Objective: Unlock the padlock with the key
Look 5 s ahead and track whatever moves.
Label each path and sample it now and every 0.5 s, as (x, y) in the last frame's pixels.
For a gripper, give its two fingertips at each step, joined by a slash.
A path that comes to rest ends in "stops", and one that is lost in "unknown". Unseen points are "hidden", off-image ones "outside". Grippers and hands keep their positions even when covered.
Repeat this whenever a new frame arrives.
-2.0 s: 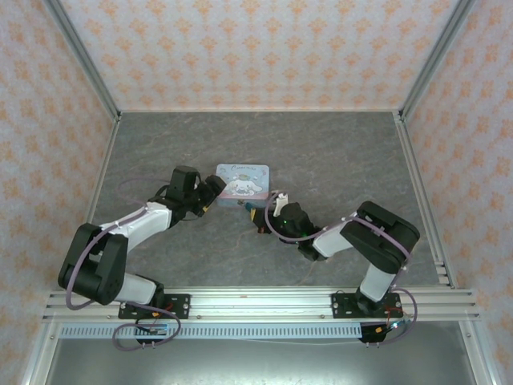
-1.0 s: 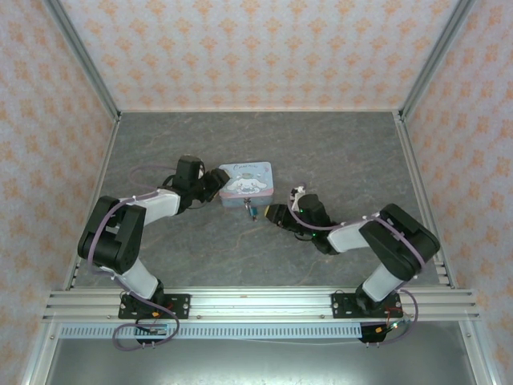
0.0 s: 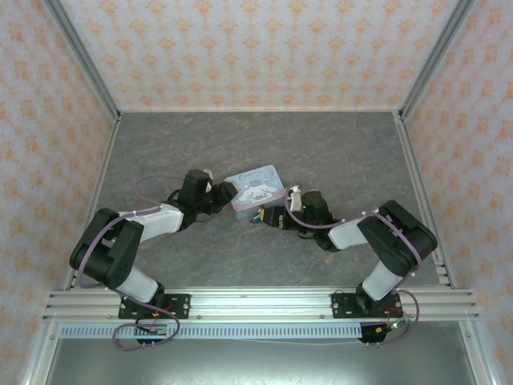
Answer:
small teal padlock with key: (256, 218) (256, 218) (256, 218) (256, 218) (256, 217) (256, 218) (259, 219) (264, 219) (265, 220) (265, 220) (270, 220)
robot's right gripper: (261, 214)/(271, 215) (259, 213)/(266, 214) (259, 213)/(262, 213) (260, 214)/(265, 214) (259, 211)/(263, 211) (261, 212)/(261, 212) (263, 214)/(263, 214) (269, 213)/(269, 213) (268, 215)/(269, 215) (269, 215)/(269, 215) (274, 214)/(274, 214)

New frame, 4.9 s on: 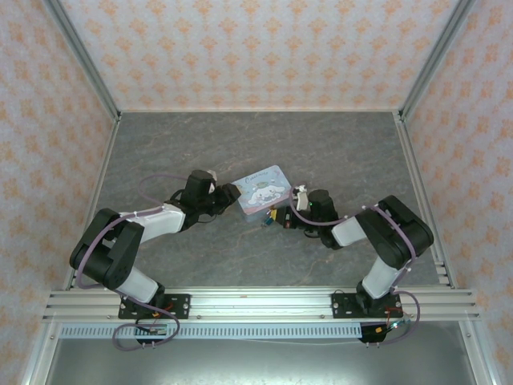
small teal padlock with key: (269, 220) (275, 220) (275, 221) (275, 220) (275, 220) (275, 220) (275, 220) (274, 219) (279, 213) (289, 207) (305, 217)
robot's left gripper: (232, 200)/(239, 194) (232, 200)/(239, 194) (232, 200)/(239, 194) (231, 200)/(238, 194) (231, 200)/(238, 194) (231, 200)/(238, 194) (231, 200)/(238, 194) (231, 200)/(238, 194) (231, 200)/(238, 194) (222, 205)/(235, 195) (204, 190)/(224, 177)
robot's right gripper: (273, 214)/(273, 214) (277, 213)/(279, 213) (276, 214)/(281, 214) (279, 216)/(279, 216) (281, 211)/(286, 212) (277, 212)/(282, 214) (275, 213)/(277, 214) (277, 215)/(277, 215) (284, 208)/(284, 208) (293, 201)/(293, 201) (311, 207)/(311, 207)

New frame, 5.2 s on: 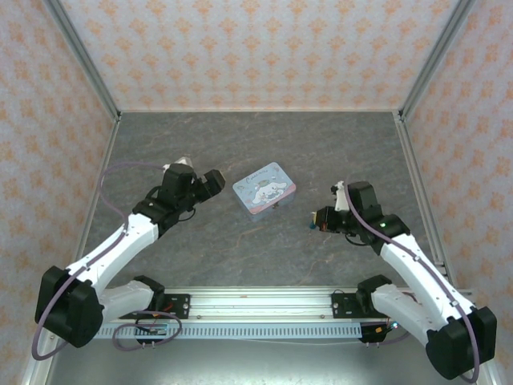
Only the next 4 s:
small teal padlock with key: (313, 224) (313, 241) stops
robot's left gripper: (197, 190)/(219, 178) (190, 193)/(213, 181) (190, 194)/(213, 182) (174, 191)/(199, 178) (139, 187)/(169, 176) (141, 191)/(171, 185) (149, 185)/(177, 181) (155, 179)/(183, 177) (155, 179)/(183, 177)
robot's right gripper: (317, 217)/(317, 217) (316, 234)/(316, 234) (310, 231)/(315, 232) (322, 206)/(337, 208) (343, 192)/(373, 195) (347, 186)/(374, 192) (344, 175)/(370, 180) stops

